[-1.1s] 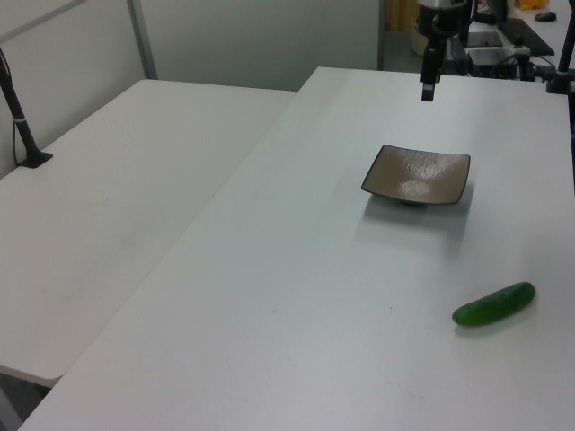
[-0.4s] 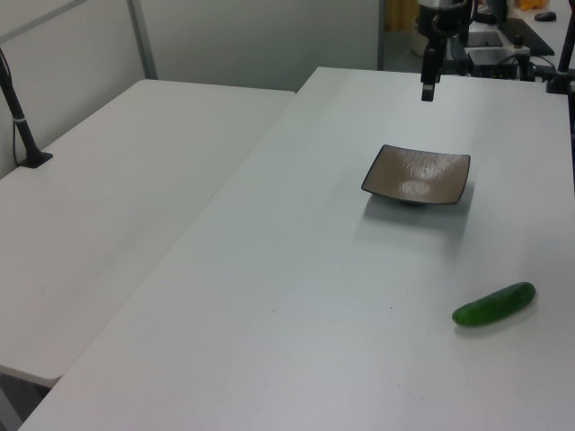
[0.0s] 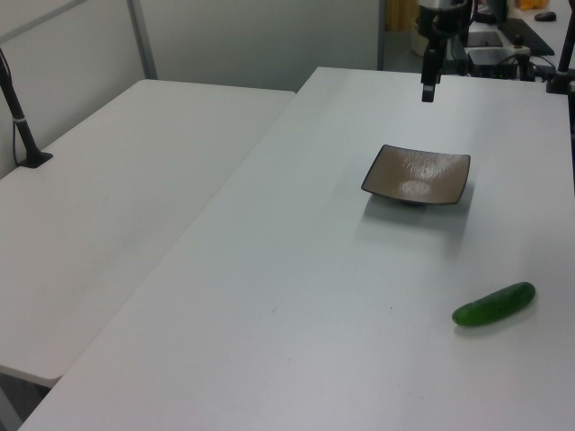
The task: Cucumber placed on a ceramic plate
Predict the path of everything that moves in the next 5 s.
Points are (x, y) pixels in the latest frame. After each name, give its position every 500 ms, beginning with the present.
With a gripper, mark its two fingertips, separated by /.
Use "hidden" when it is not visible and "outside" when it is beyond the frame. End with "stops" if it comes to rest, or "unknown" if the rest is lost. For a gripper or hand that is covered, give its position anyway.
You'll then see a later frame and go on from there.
green cucumber: (494, 304) (494, 304) (494, 304) (494, 304) (494, 304) (494, 304) (494, 304) (494, 305) (494, 307) (468, 272) (434, 207)
gripper: (435, 84)/(429, 102) (452, 101)/(448, 120) (484, 154)/(497, 178) (503, 201)/(534, 226) (499, 235)/(534, 261) (493, 265)/(531, 292) (490, 293)/(529, 320) (497, 305)/(515, 319) (496, 304)/(514, 318) (471, 269)/(485, 284) (437, 207)/(444, 220)

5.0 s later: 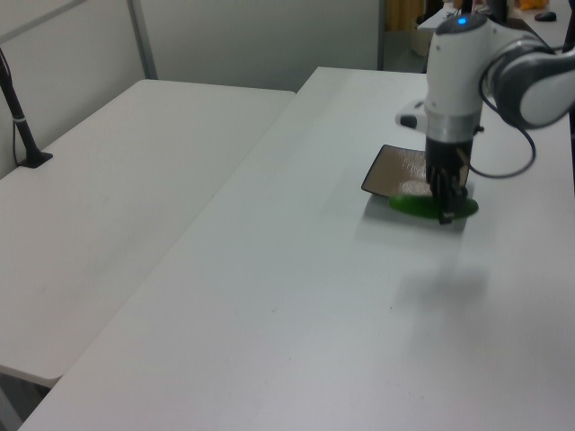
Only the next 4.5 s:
green cucumber: (434, 207) (428, 170) (423, 161) (416, 179) (411, 183) stops
gripper: (437, 208)/(444, 221) (431, 170)/(434, 182) (429, 160)/(430, 171) (425, 170)/(428, 190) (414, 153)/(416, 177) (418, 106)/(410, 125) (428, 73)/(417, 87) stops

